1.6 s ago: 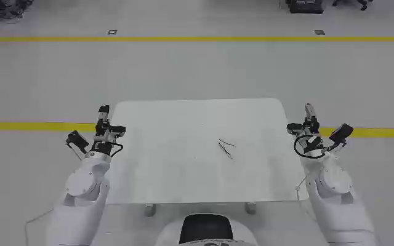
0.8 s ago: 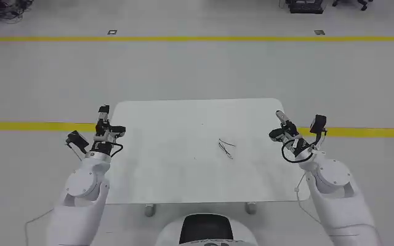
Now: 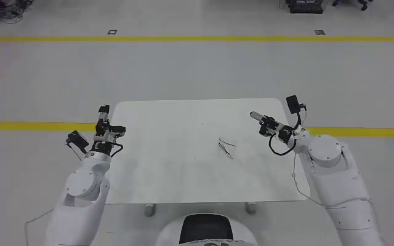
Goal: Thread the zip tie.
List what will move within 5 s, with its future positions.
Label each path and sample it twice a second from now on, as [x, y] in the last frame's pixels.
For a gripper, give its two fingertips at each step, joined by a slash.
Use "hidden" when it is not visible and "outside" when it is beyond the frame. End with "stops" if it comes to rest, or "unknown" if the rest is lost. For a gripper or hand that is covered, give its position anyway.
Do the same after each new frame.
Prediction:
robot's right gripper: [251, 113]/[262, 128] [234, 118]/[255, 123] [224, 132]/[248, 128] [222, 135]/[247, 123] [213, 144]/[236, 132] [213, 148]/[235, 137] [214, 156]/[236, 142] stops

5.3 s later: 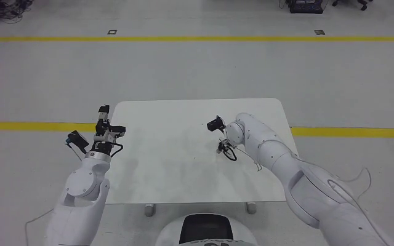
robot's right gripper: [215, 153]/[233, 143] [221, 151]/[230, 147] [223, 153]/[228, 150] [224, 156]/[228, 154] [223, 155]/[227, 153] [224, 155]/[226, 154] [224, 155]/[226, 154] [224, 149]/[225, 149] [222, 146]/[223, 146] stops

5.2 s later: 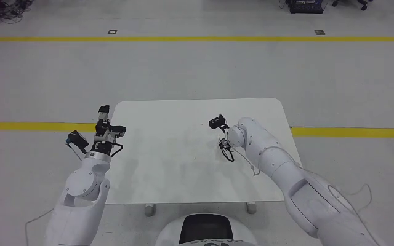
robot's right gripper: [222, 146]/[223, 146] [222, 147]/[222, 147] [223, 148]/[223, 148] [222, 152]/[225, 150] [223, 154]/[227, 152] [224, 154]/[228, 152] [225, 155]/[229, 153] [226, 155]/[228, 154] [226, 154]/[227, 154] [226, 155]/[228, 154] [227, 151]/[227, 151]

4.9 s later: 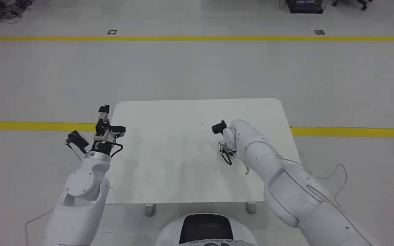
black zip tie: [225, 149] [224, 146] [223, 143] [225, 141] [229, 141] [224, 144] [226, 143] [229, 141] [227, 140] [229, 136] [228, 141]
robot's right gripper: [227, 152]/[228, 152] [223, 146]/[224, 146] [222, 143]/[222, 143] [222, 139]/[222, 139] [229, 143]/[230, 143] [222, 147]/[222, 147] [223, 145]/[223, 145] [227, 142]/[227, 142] [226, 141]/[226, 141] [229, 134]/[229, 134] [227, 145]/[227, 146]

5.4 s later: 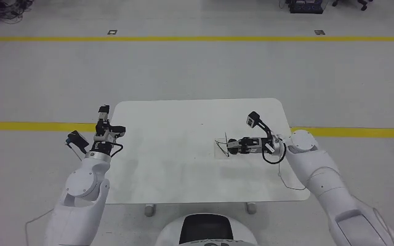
black zip tie: [227, 145] [228, 148] [229, 152] [228, 154] [227, 157] [226, 159] [224, 161] [222, 162] stops
robot's left gripper: [120, 128]/[105, 106] [143, 128]/[139, 108] [159, 133]/[162, 117] [174, 144]/[183, 129] [197, 152]/[213, 143] [204, 158]/[220, 149] [209, 159]/[221, 147] [213, 162]/[226, 150] [213, 162]/[225, 149] [218, 160]/[225, 152] [219, 160]/[224, 154]
robot's right gripper: [226, 146]/[226, 146] [228, 150]/[228, 151] [228, 154]/[228, 154] [230, 154]/[230, 154] [227, 158]/[227, 158] [226, 161]/[226, 161] [225, 163]/[225, 163] [222, 165]/[222, 165] stops

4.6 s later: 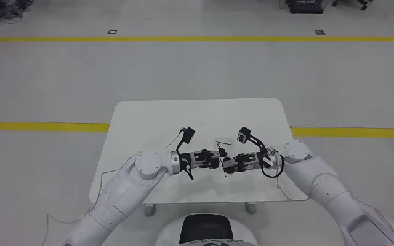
black zip tie: [222, 164] [222, 164] [221, 164] [221, 165] [216, 159] [211, 153] [212, 134] [210, 126] stops
robot's left gripper: [218, 160]/[225, 153] [219, 159]/[224, 155] [221, 158]/[223, 156] [221, 158]/[222, 157] [218, 154]/[219, 154] [210, 146]/[210, 146] [208, 127]/[208, 127] [206, 121]/[206, 121] [201, 118]/[201, 118] [203, 121]/[203, 121] [204, 121]/[204, 121]
robot's right gripper: [222, 166]/[222, 166] [221, 167]/[221, 168] [221, 167]/[221, 167] [221, 167]/[221, 168] [221, 166]/[221, 168] [230, 147]/[226, 163] [228, 132]/[225, 146] [230, 124]/[227, 137] [232, 122]/[228, 135] [232, 120]/[225, 136] [223, 124]/[219, 132]

